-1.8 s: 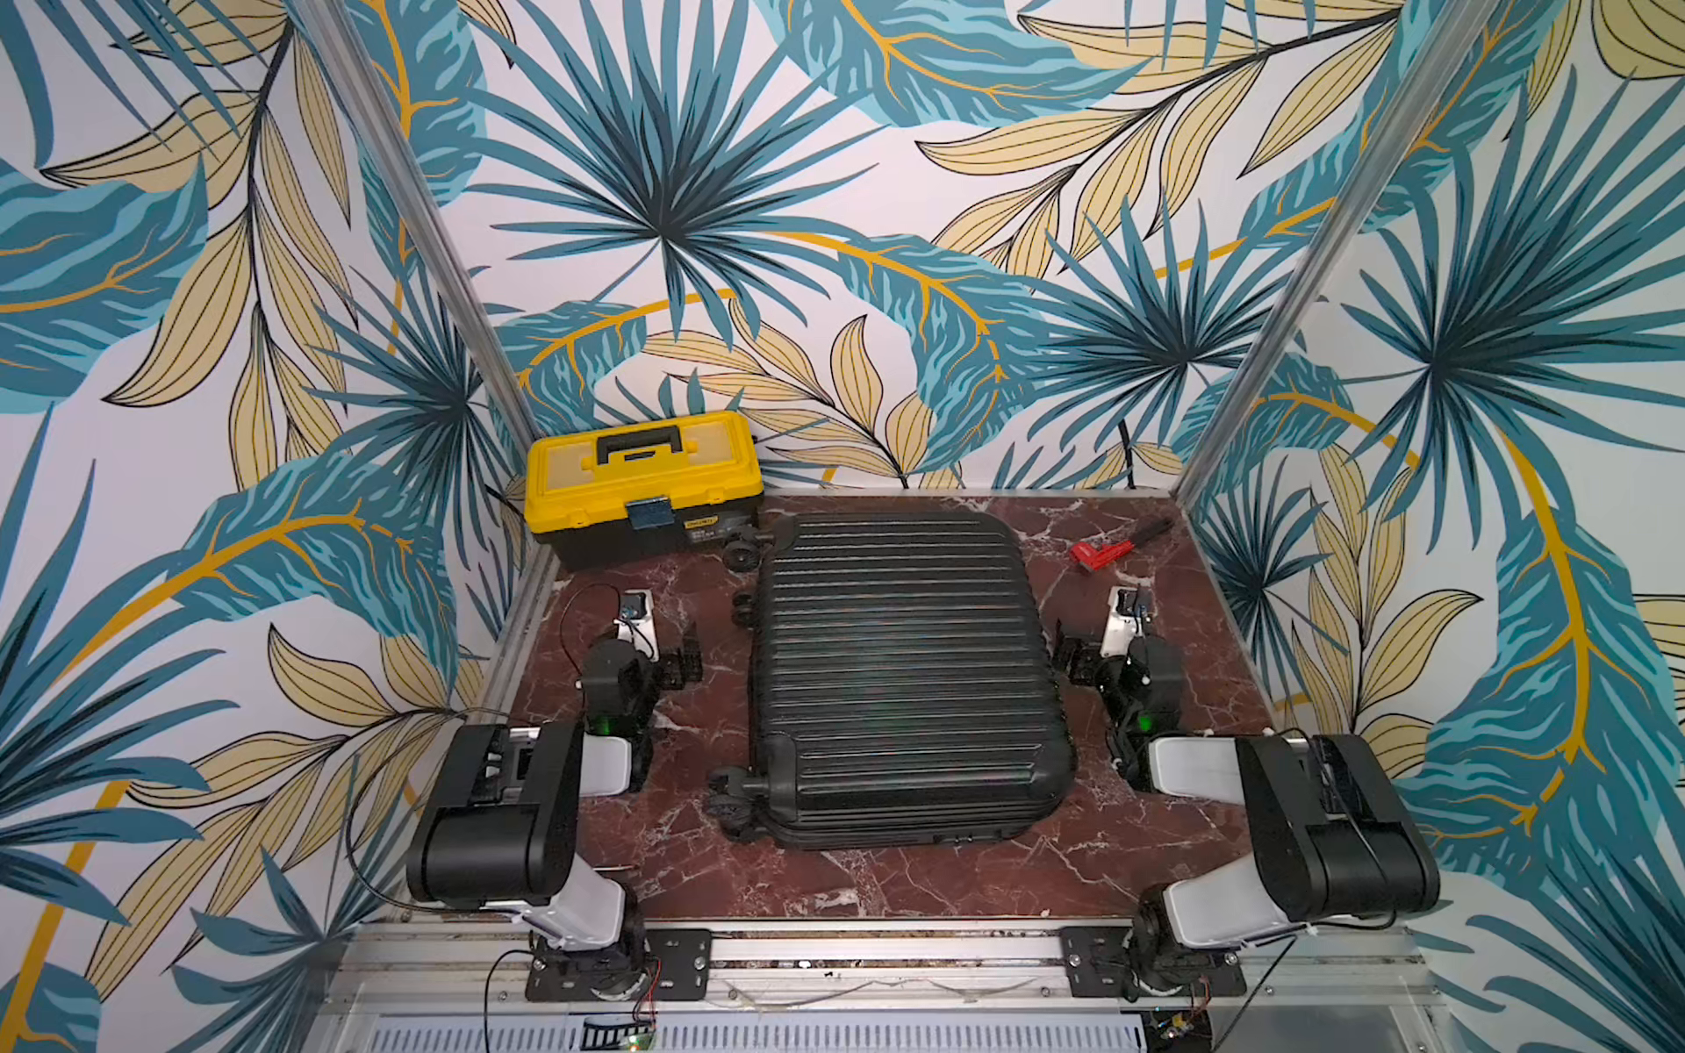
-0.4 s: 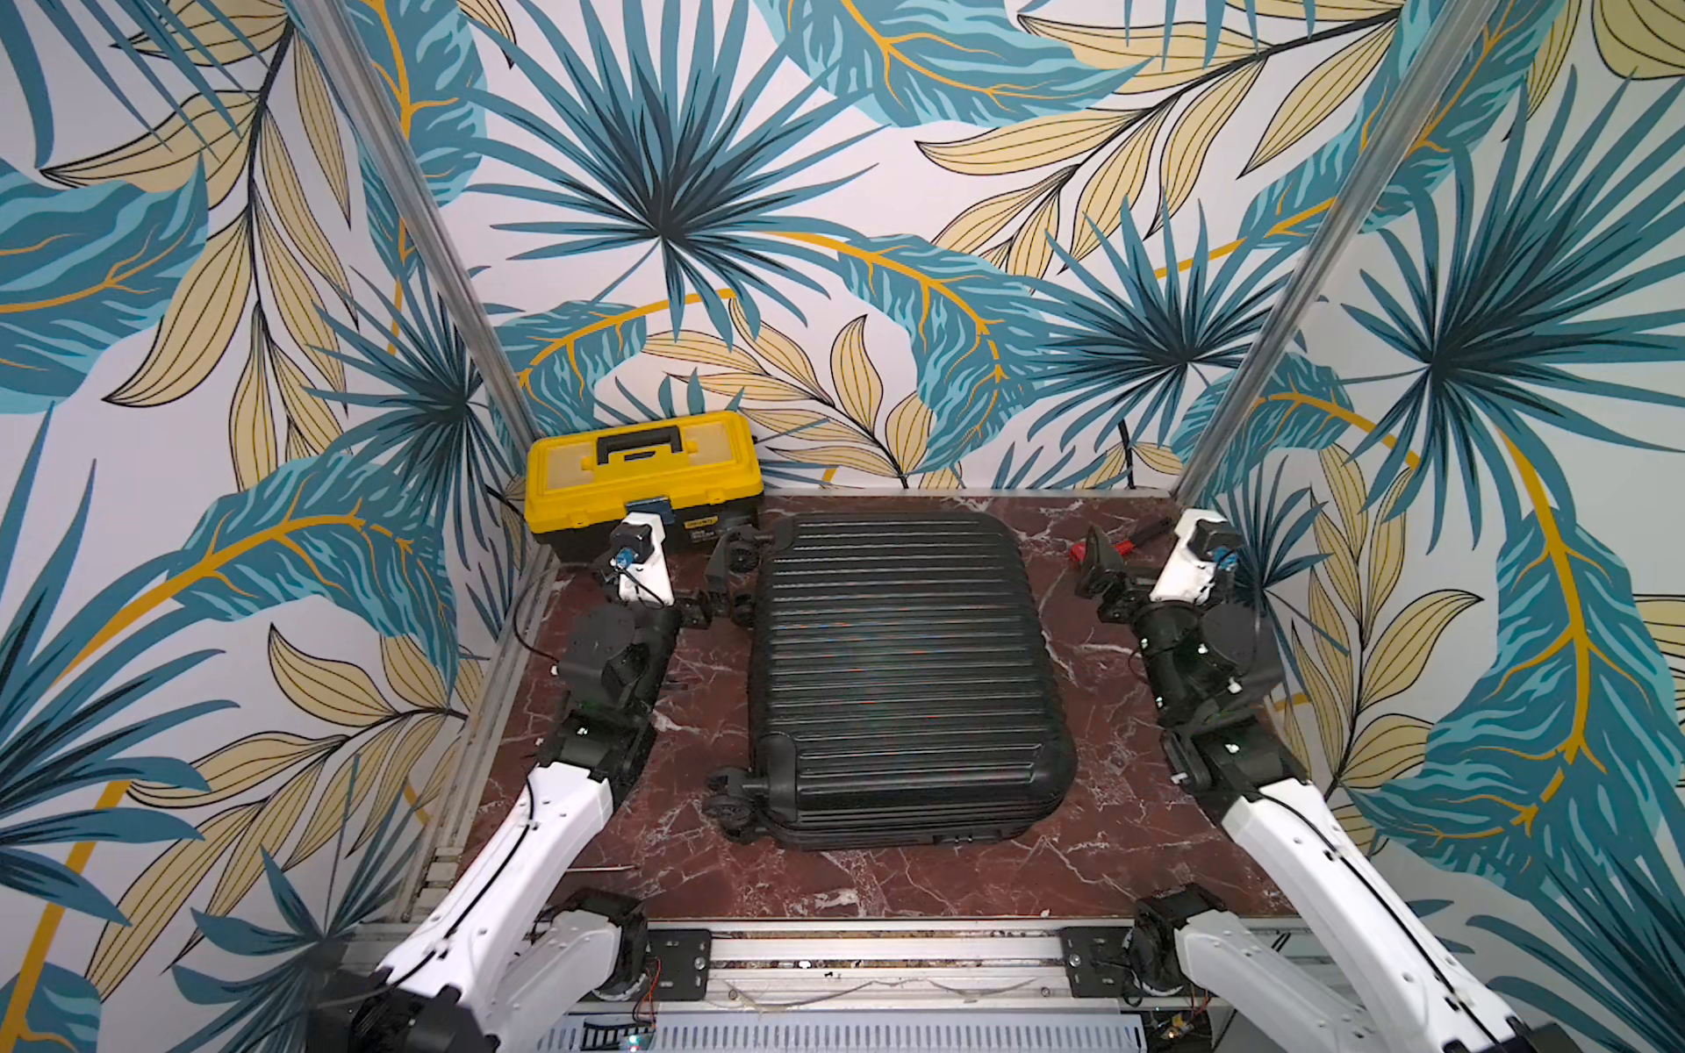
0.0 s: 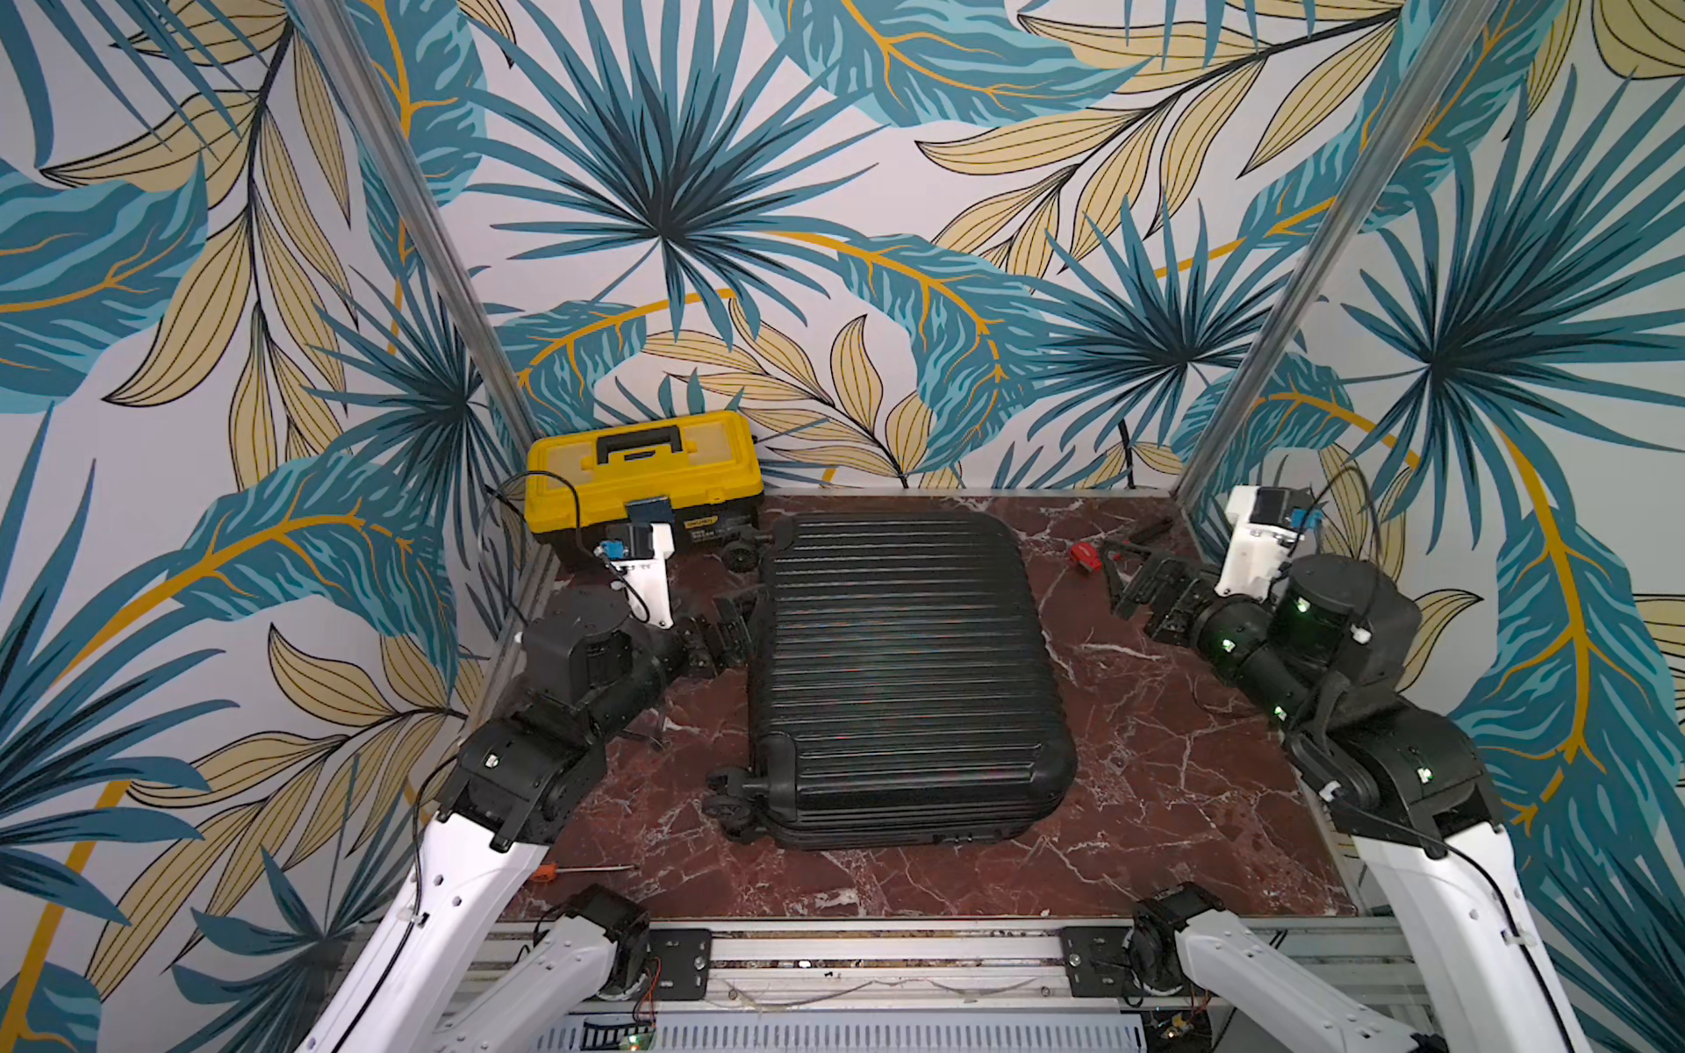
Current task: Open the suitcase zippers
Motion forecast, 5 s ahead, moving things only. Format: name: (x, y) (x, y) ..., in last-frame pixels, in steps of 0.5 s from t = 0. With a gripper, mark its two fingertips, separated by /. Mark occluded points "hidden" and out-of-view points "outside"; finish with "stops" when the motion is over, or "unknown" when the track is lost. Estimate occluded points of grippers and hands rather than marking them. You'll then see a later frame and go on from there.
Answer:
black hard-shell suitcase: (903, 674) (915, 670) (932, 627) (969, 603) (967, 598) (961, 600) (961, 600) (961, 600) (966, 599) (975, 594) (981, 592)
left gripper: (690, 584)/(761, 595) (781, 612)/(814, 638) (826, 575)/(843, 605) (852, 605)/(868, 641) (844, 679)/(871, 714) (848, 729)/(877, 756) (848, 745)/(877, 769) (867, 728)/(886, 744) (879, 718)/(891, 728) (882, 705)/(893, 713) (882, 702)/(893, 709)
right gripper: (1106, 555)/(1172, 534) (1029, 648)/(1055, 617) (1038, 620)/(1047, 584) (1025, 569)/(1051, 539) (1017, 616)/(1048, 587) (982, 650)/(1021, 627) (993, 663)/(1029, 642) (994, 665)/(1029, 644) (981, 668)/(1018, 650) (960, 691)/(994, 670) (921, 715)/(946, 688)

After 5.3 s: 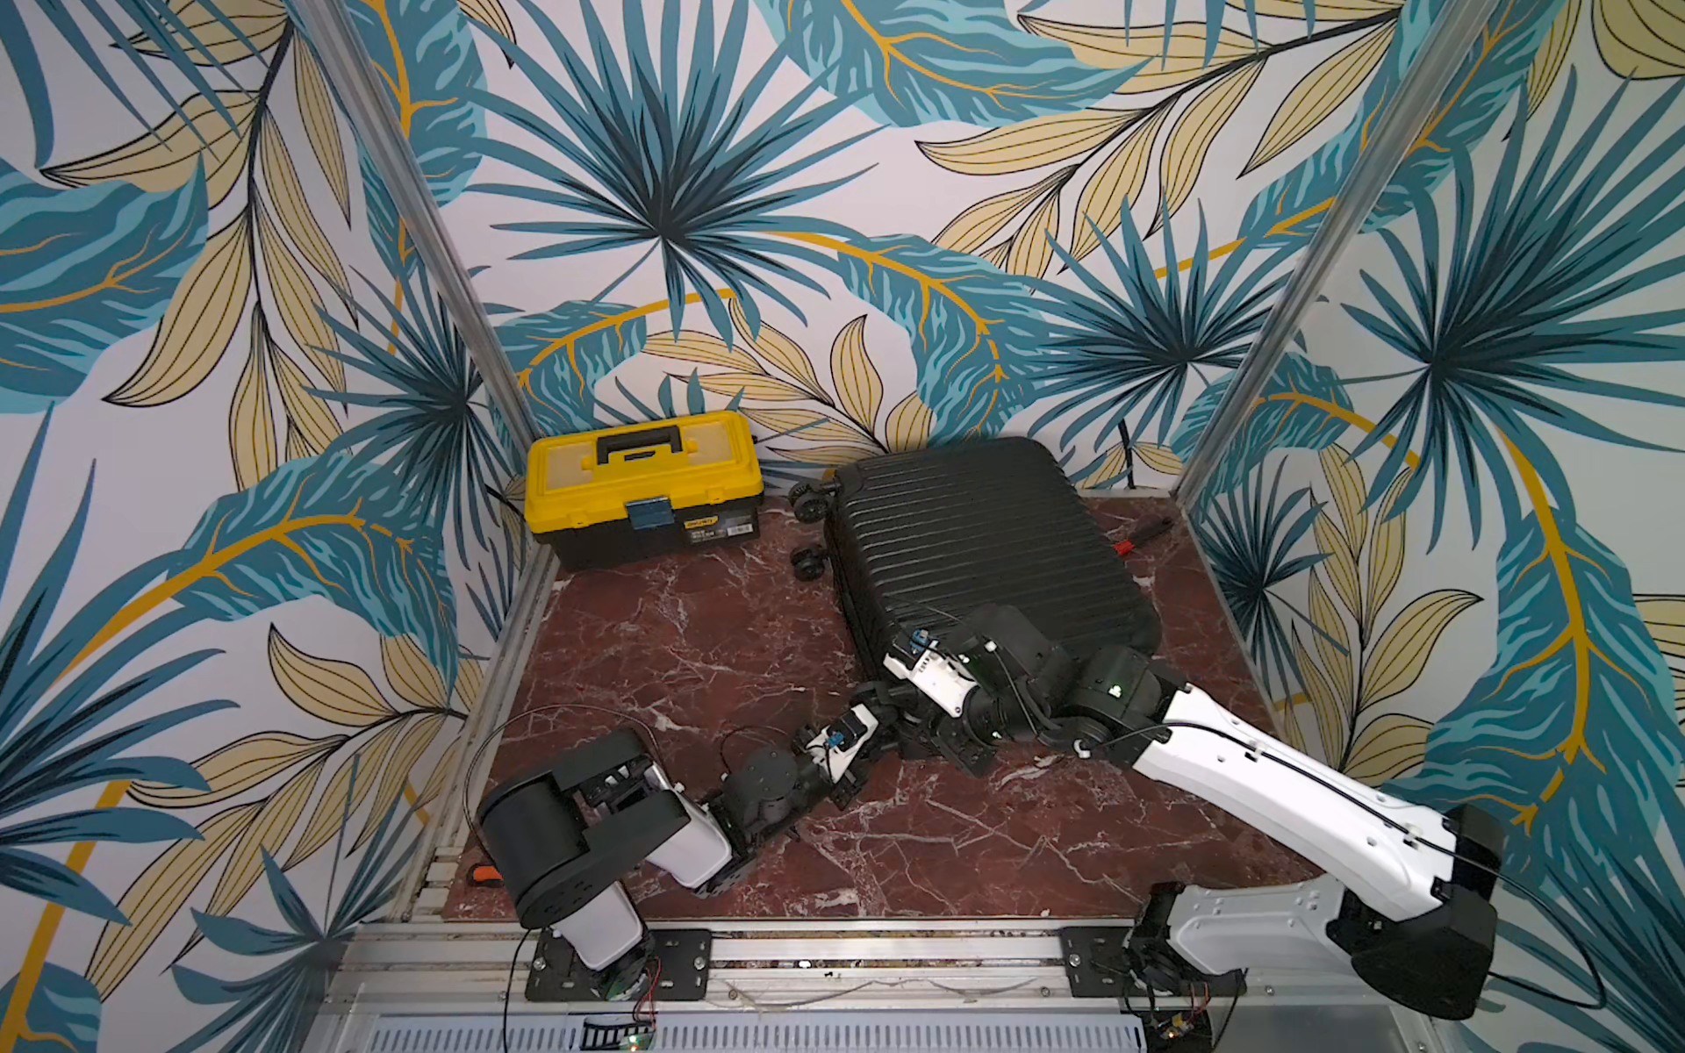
black hard-shell suitcase: (982, 592) (984, 586) (978, 568) (977, 566) (978, 566) (985, 563) (985, 563) (987, 563) (985, 563) (964, 562) (917, 568)
right gripper: (890, 724)/(911, 695) (860, 706)/(881, 682) (847, 671)/(868, 647) (956, 620)/(969, 586) (1087, 583)/(1101, 548) (1089, 588)/(1105, 553) (1093, 590)/(1109, 553) (1096, 589)/(1112, 552) (1101, 585)/(1119, 548) (1081, 596)/(1097, 560) (1038, 637)/(1054, 602)

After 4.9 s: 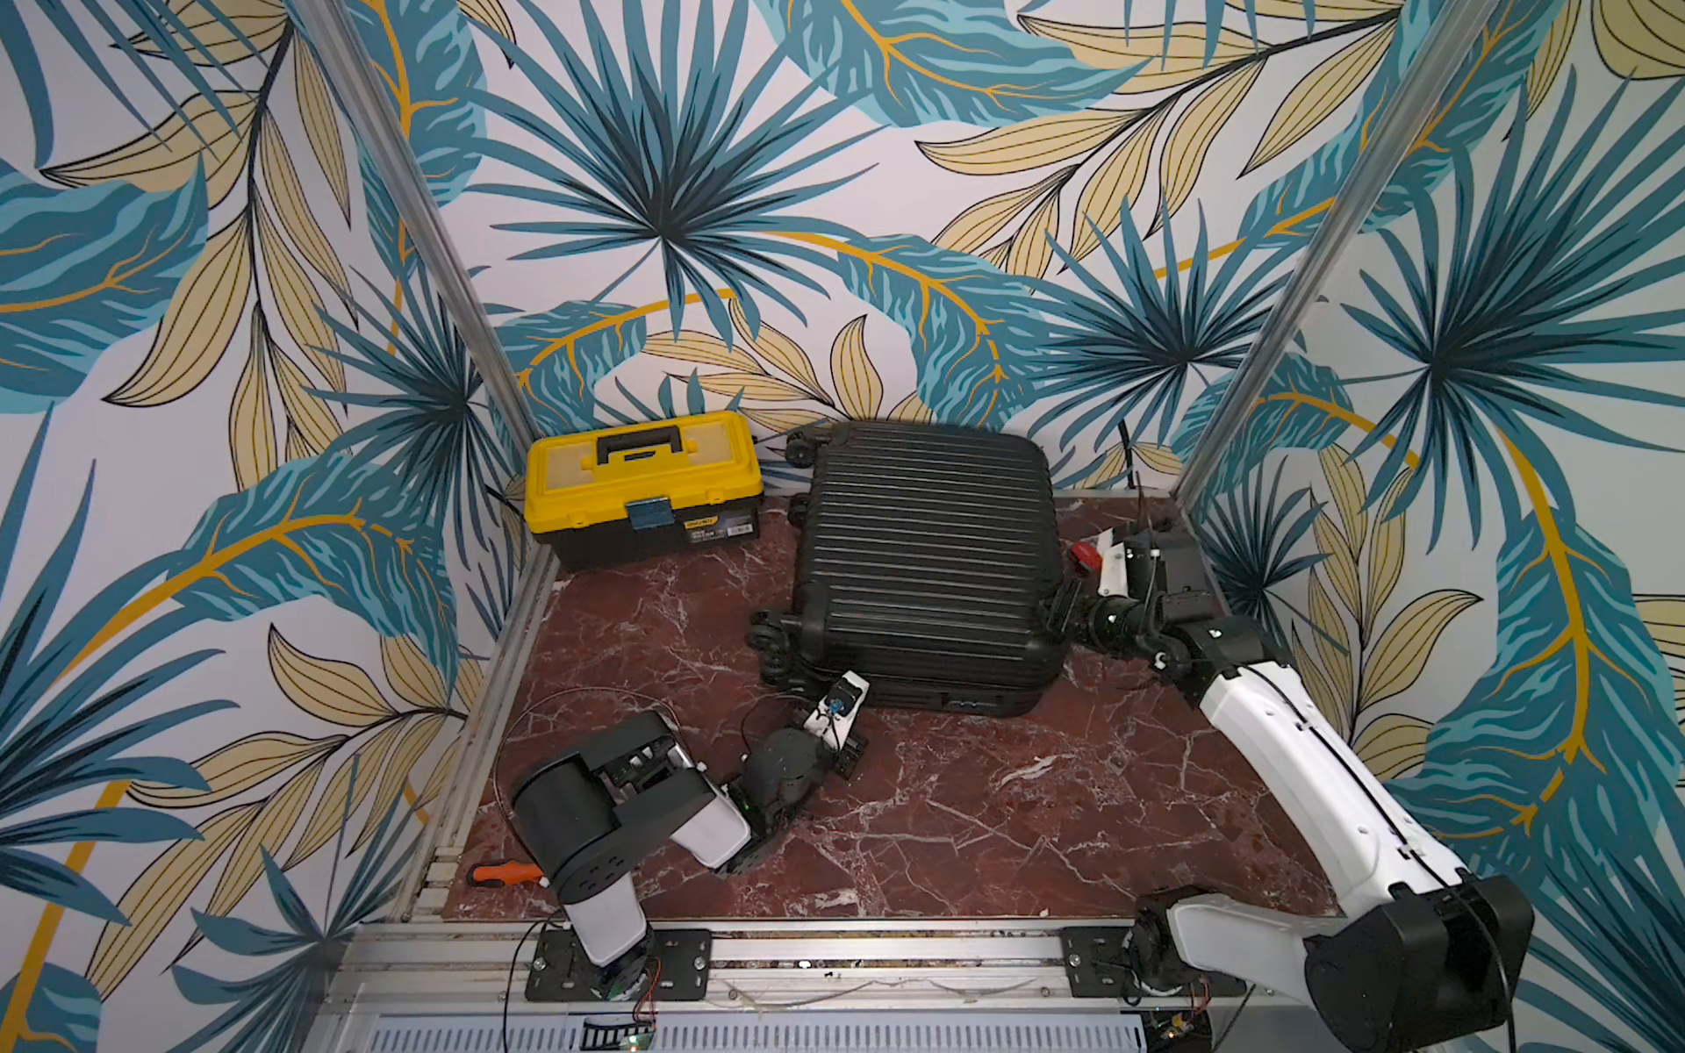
black hard-shell suitcase: (922, 566) (909, 577) (913, 596) (895, 613) (877, 616) (877, 605) (885, 603) (893, 601) (908, 598) (927, 592) (927, 592)
left gripper: (856, 698)/(864, 703) (853, 706)/(861, 711) (853, 730)/(863, 735) (824, 748)/(835, 753) (806, 734)/(816, 740) (803, 713)/(814, 719) (812, 716)/(822, 721) (822, 718)/(832, 723) (864, 721)/(874, 727) (903, 732)/(916, 742) (798, 658)/(832, 684)
right gripper: (1040, 621)/(1058, 587) (1030, 654)/(1040, 620) (997, 528)/(1003, 492) (974, 474)/(985, 442) (964, 484)/(982, 458) (1006, 558)/(1014, 526) (919, 603)/(933, 589) (829, 649)/(849, 654) (806, 650)/(829, 661) (821, 640)/(848, 655) (979, 634)/(1008, 616)

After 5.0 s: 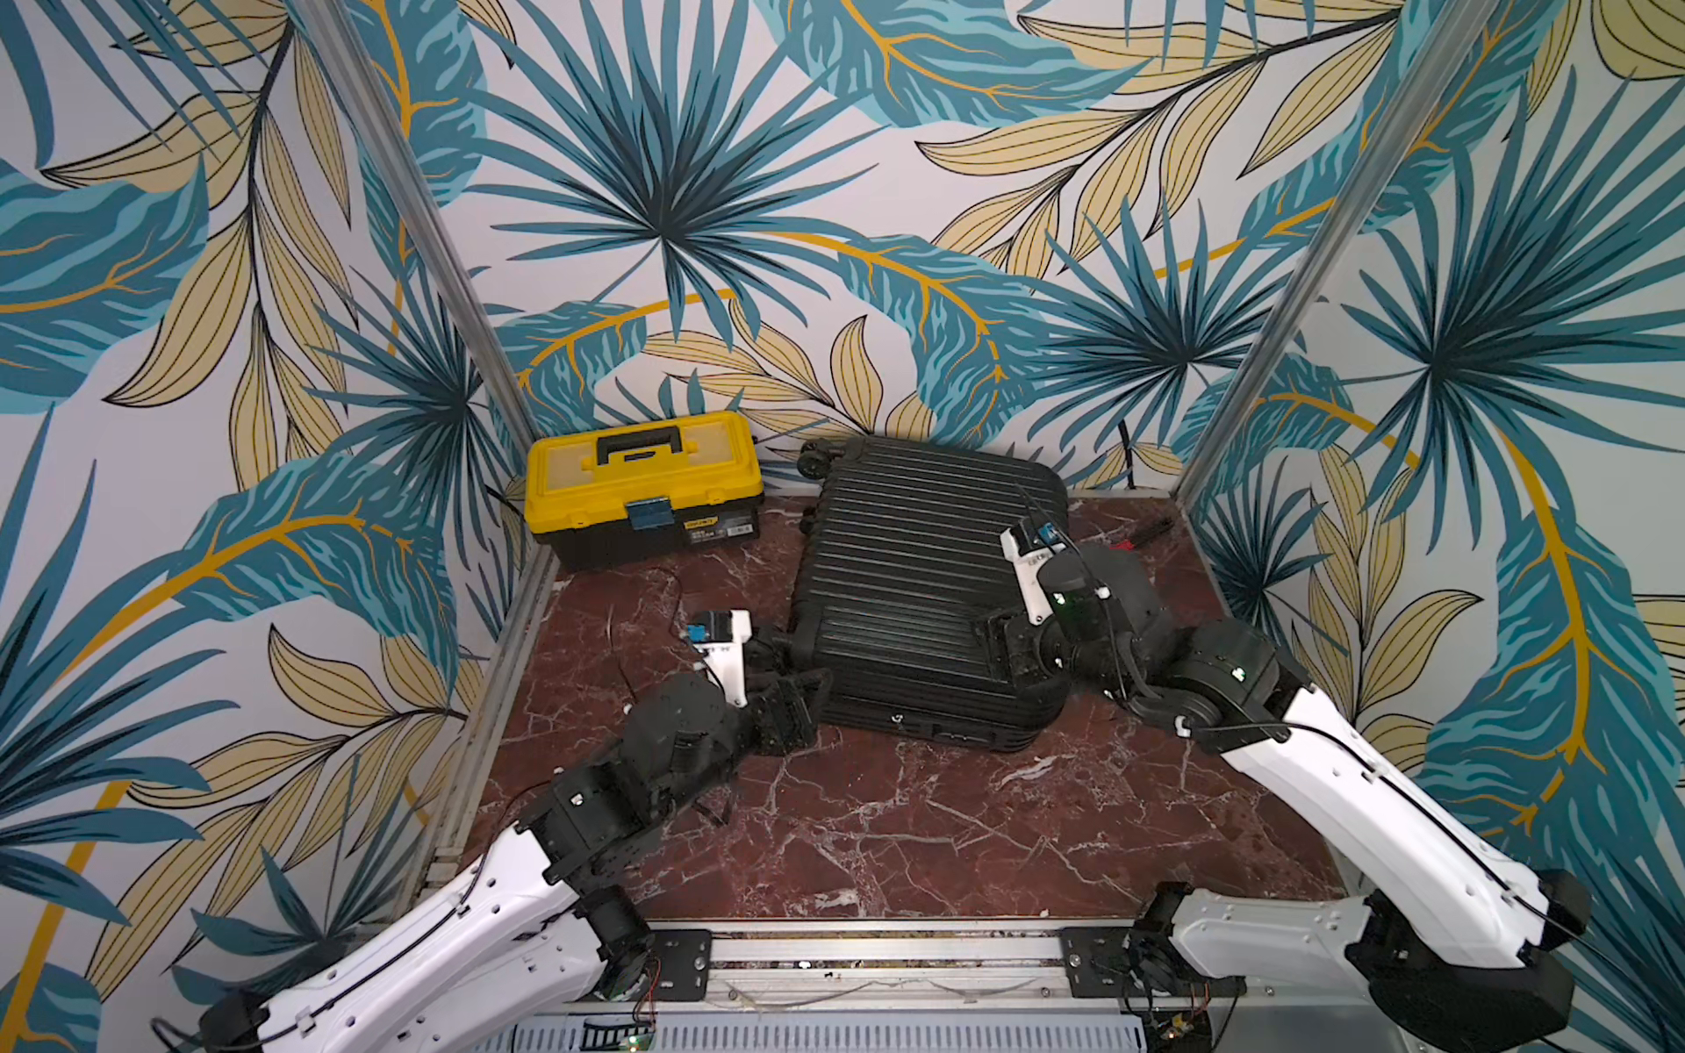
left gripper: (798, 658)/(832, 684) (760, 623)/(788, 660) (749, 603)/(769, 639) (755, 606)/(775, 641) (790, 630)/(801, 674) stops
right gripper: (979, 634)/(1008, 616) (982, 670)/(1011, 649) (974, 708)/(1000, 691) (963, 738)/(986, 726) (961, 708)/(980, 699) (932, 728)/(950, 715) (924, 707)/(938, 701) stops

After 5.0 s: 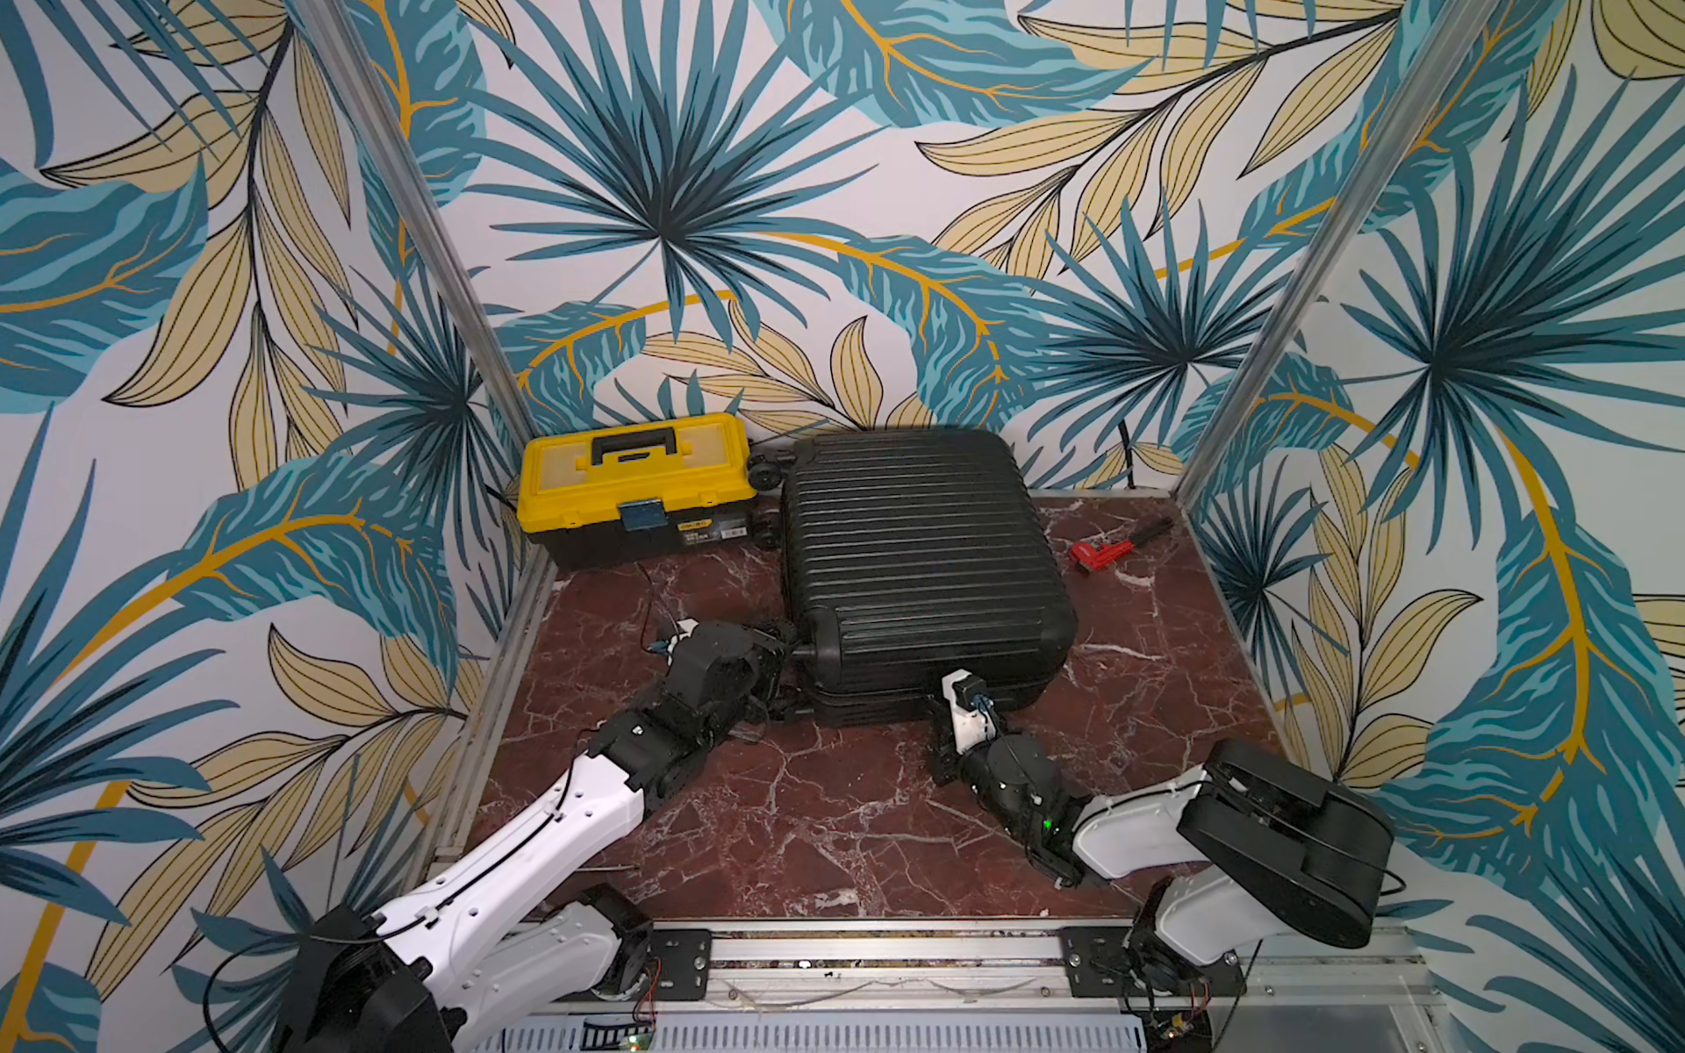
left gripper: (790, 634)/(798, 679) (766, 642)/(777, 684) (750, 619)/(756, 661) (748, 603)/(750, 648) (742, 534)/(753, 574) (792, 484)/(803, 529) (769, 627)/(785, 679) (814, 655)/(829, 695) (819, 655)/(835, 692) (829, 650)/(845, 690) (829, 642)/(846, 684)
right gripper: (929, 703)/(937, 698) (966, 713)/(974, 708) (1016, 703)/(1024, 698) (1035, 671)/(1043, 666) (1003, 700)/(1011, 695) (945, 729)/(953, 724) (914, 719)/(922, 713) (914, 719)/(922, 713) (903, 721)/(911, 716) (900, 721)/(908, 716) (926, 724)/(934, 719)

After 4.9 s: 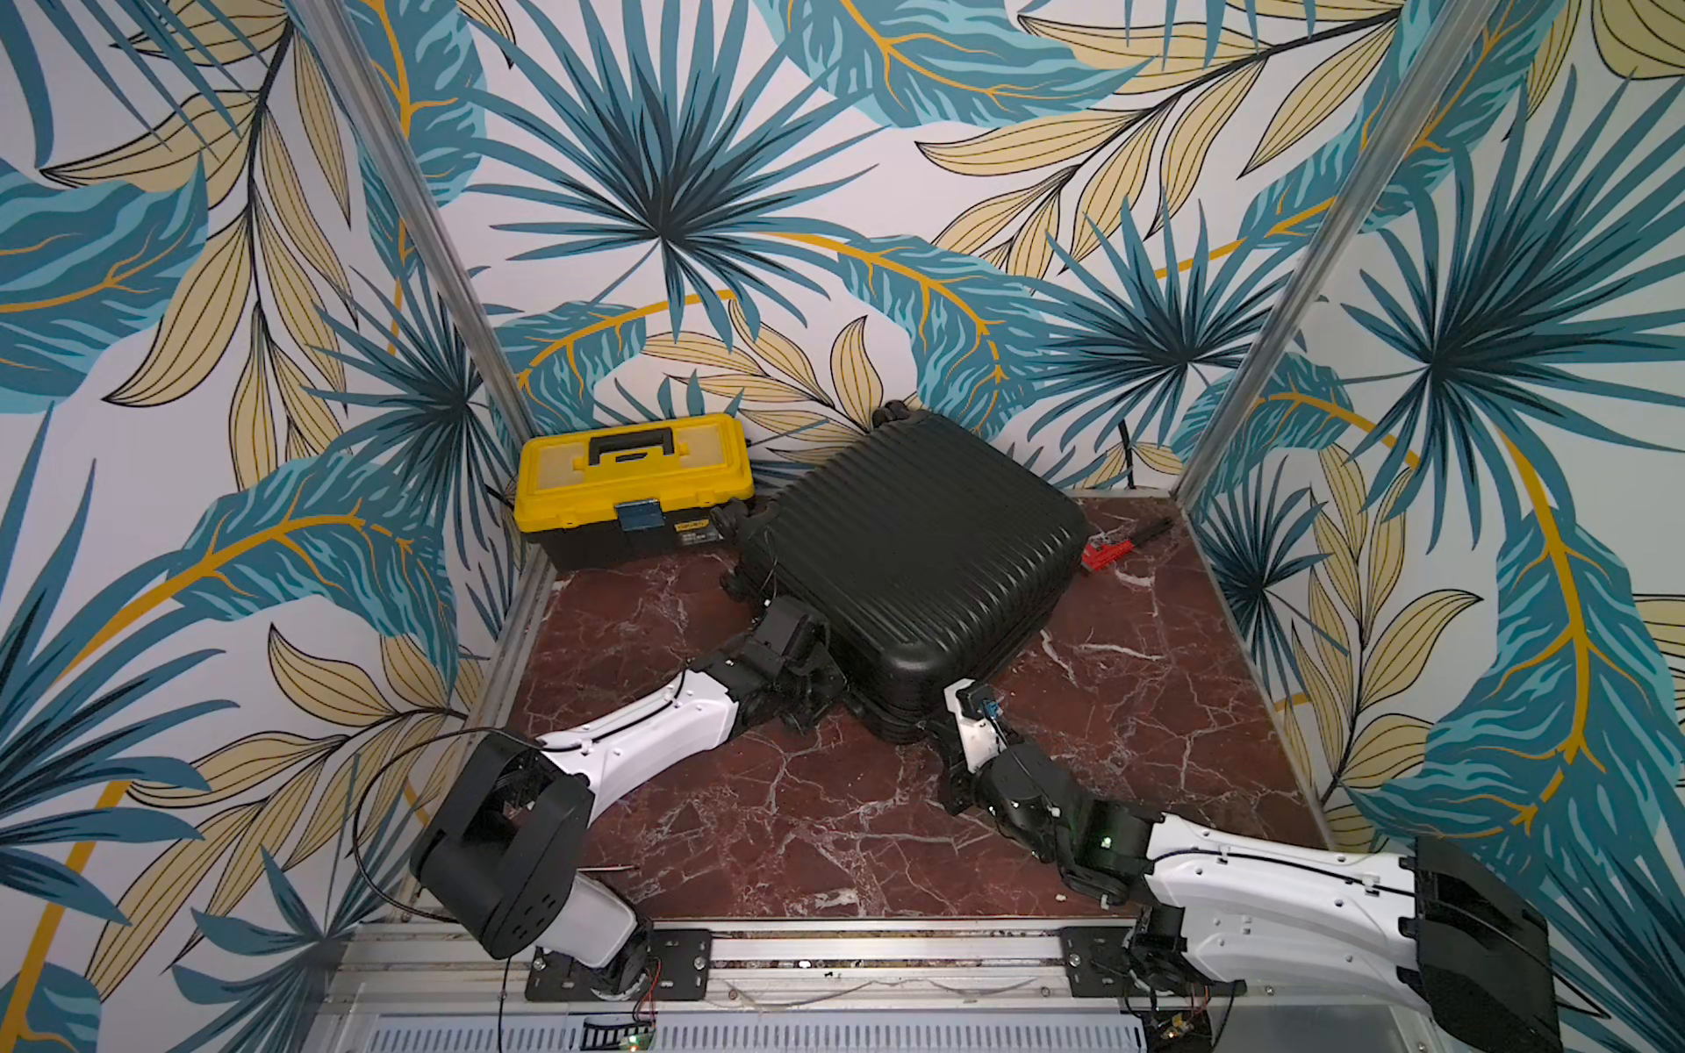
black hard-shell suitcase: (911, 569) (911, 571) (901, 571) (893, 571) (890, 571) (890, 571) (890, 571) (890, 571) (885, 566) (957, 566) (963, 581)
left gripper: (832, 642)/(848, 684) (819, 640)/(837, 684) (799, 638)/(814, 681) (784, 635)/(797, 677) (779, 632)/(790, 674) (779, 632)/(790, 674) (779, 632)/(790, 674) (779, 632)/(790, 674) (779, 624)/(792, 666) (797, 562)/(812, 605) (769, 567)/(789, 614)
right gripper: (927, 721)/(935, 716) (922, 734)/(929, 729) (984, 692)/(994, 685) (991, 674)/(1002, 665) (912, 704)/(923, 692) (898, 711)/(906, 703) (918, 704)/(926, 696) (1001, 648)/(1008, 642) (1035, 621)/(1043, 616) (1011, 678)/(1019, 672) (932, 696)/(940, 691)

